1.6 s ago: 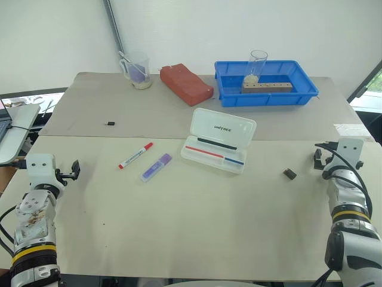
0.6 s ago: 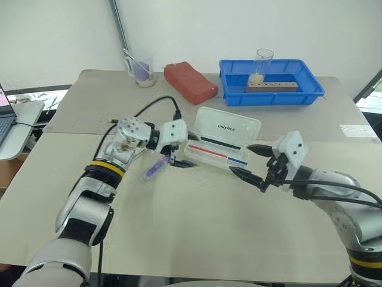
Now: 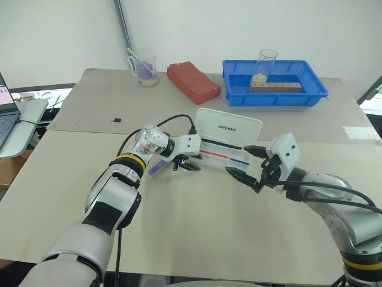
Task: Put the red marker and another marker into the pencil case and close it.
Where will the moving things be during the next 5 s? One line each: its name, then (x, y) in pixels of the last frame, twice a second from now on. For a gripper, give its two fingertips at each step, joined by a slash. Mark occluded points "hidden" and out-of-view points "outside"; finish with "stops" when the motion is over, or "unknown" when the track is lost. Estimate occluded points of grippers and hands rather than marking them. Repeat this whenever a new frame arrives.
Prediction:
translucent white pencil case: (224, 141) (219, 149) (214, 158) (211, 163) stops
red-capped white marker: (141, 153) (143, 152) (144, 152) (144, 151) hidden (144, 151) (144, 151) (135, 139) (156, 141) (203, 159) (209, 169)
left gripper: (201, 169)/(202, 158) (200, 179)/(200, 170) (199, 188)/(198, 183) (194, 189)/(193, 176) (184, 177)/(184, 146) (140, 148)/(122, 132) (139, 155)/(129, 147) (129, 147)/(124, 143) (149, 149)/(145, 145) (193, 163)/(192, 158) (197, 171)/(194, 153)
right gripper: (224, 167)/(242, 148) (225, 177)/(241, 156) (226, 187)/(239, 164) (226, 188)/(238, 165) (226, 181)/(238, 157) (204, 168)/(213, 138) (190, 157)/(201, 126) (199, 155)/(212, 128) (213, 166)/(226, 141) (224, 178)/(237, 154) (223, 179)/(236, 154)

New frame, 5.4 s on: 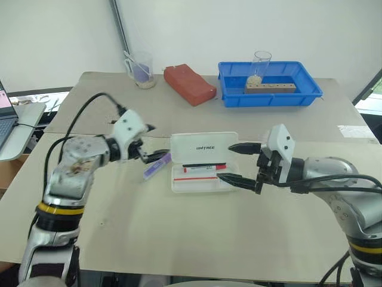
purple highlighter marker: (158, 166) (161, 165) (155, 160) (168, 148) (201, 179) (201, 181) (201, 185) stops
small black eraser: hidden (297, 178) hidden hidden hidden hidden hidden (290, 175) (269, 174) (248, 172) (236, 181)
left gripper: (169, 151)/(156, 128) (165, 178)/(148, 164) (153, 167)/(146, 162) (160, 158)/(154, 146) (192, 185)/(190, 173) (190, 185)/(189, 170) (194, 181)/(197, 151) (219, 171)/(221, 134) (207, 178)/(209, 143) (194, 186)/(198, 151) (192, 194)/(195, 159)
right gripper: (216, 175)/(227, 148) (200, 176)/(208, 146) (202, 176)/(211, 147) (226, 183)/(237, 158) (229, 187)/(240, 162) (232, 186)/(243, 162) (252, 182)/(266, 162) (280, 187)/(295, 173) (261, 181)/(270, 171) (241, 175)/(244, 169) (230, 184)/(231, 178)

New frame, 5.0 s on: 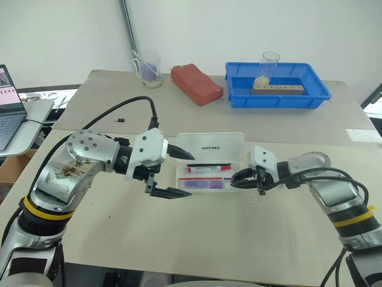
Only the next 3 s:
translucent white pencil case: (211, 163) (212, 163) (212, 163) (212, 166) (215, 178) stops
left gripper: (192, 194)/(195, 159) (193, 154)/(186, 124) (172, 117)/(168, 115) (185, 139)/(182, 136) (190, 157)/(187, 152) (178, 158)/(171, 143) (165, 159)/(155, 134)
right gripper: (230, 184)/(231, 178) (230, 175)/(236, 151) (227, 143)/(243, 118) (227, 142)/(243, 118) (231, 153)/(244, 127) (243, 162)/(256, 138) (255, 171)/(267, 149)

